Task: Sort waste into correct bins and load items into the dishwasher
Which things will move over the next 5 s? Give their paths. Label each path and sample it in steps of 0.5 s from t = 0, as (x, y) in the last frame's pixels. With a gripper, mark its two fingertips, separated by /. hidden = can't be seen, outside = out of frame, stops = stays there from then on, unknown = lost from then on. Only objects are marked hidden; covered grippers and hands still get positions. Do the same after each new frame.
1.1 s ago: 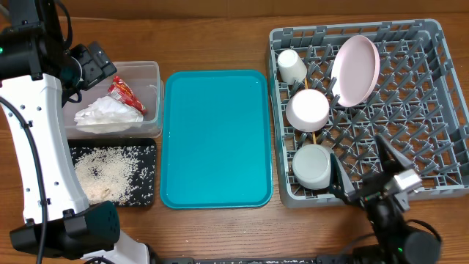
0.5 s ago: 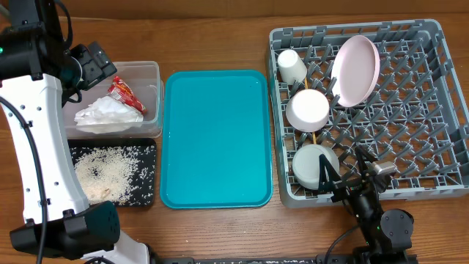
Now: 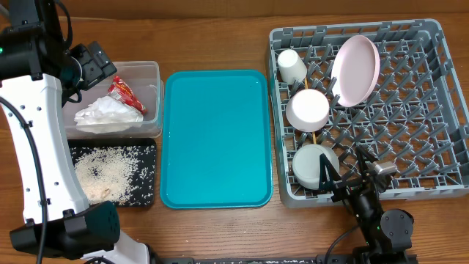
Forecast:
robot's left gripper: (69, 95)/(107, 70) (69, 95)/(107, 70) (44, 132)/(91, 101) (86, 205)/(118, 175) (95, 155)/(124, 142) (112, 153)/(147, 145) (124, 156)/(164, 155) stops

